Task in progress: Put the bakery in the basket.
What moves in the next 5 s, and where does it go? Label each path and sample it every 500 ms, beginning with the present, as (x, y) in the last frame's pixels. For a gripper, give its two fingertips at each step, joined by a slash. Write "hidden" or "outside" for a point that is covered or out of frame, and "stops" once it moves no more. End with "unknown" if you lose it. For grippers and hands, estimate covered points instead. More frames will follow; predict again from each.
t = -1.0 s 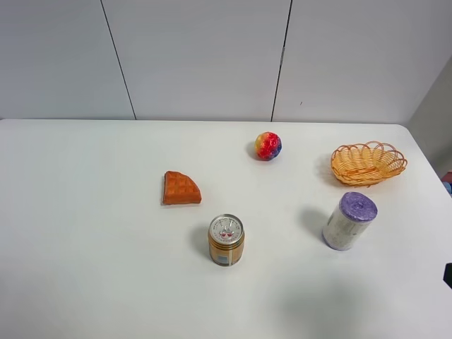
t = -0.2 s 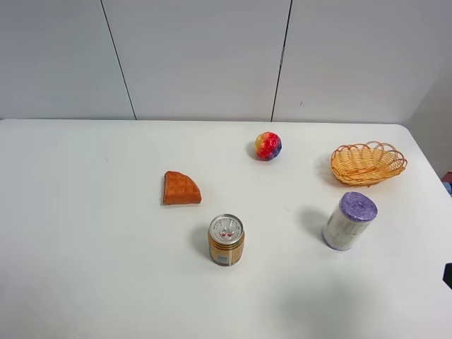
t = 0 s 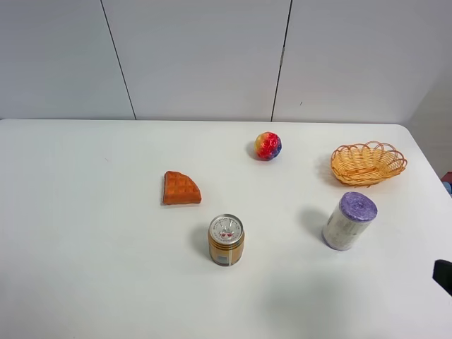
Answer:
orange-brown waffle wedge: (181, 189) (181, 189) (181, 189) (181, 189) (181, 189) (181, 189) (182, 189) (183, 189) (210, 146) (260, 69) (360, 53)
black robot gripper: outside (326, 127)/(381, 136) (195, 124)/(242, 105) (184, 145)/(231, 130) (173, 167)/(220, 155) (162, 188)/(209, 180) (164, 191)/(205, 184) (167, 193)/(202, 187) (193, 151)/(229, 145) (239, 76)/(280, 67) (334, 61)/(384, 50)

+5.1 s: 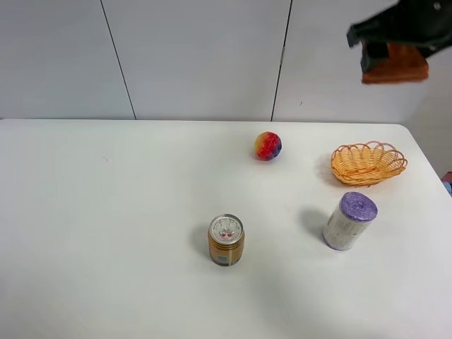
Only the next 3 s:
orange-brown waffle wedge: (393, 60) (393, 132) (360, 155) (359, 158) (357, 162) stops
black robot gripper: (366, 69)/(420, 58) (372, 138)/(414, 133) (346, 160)/(375, 155) outside outside outside outside

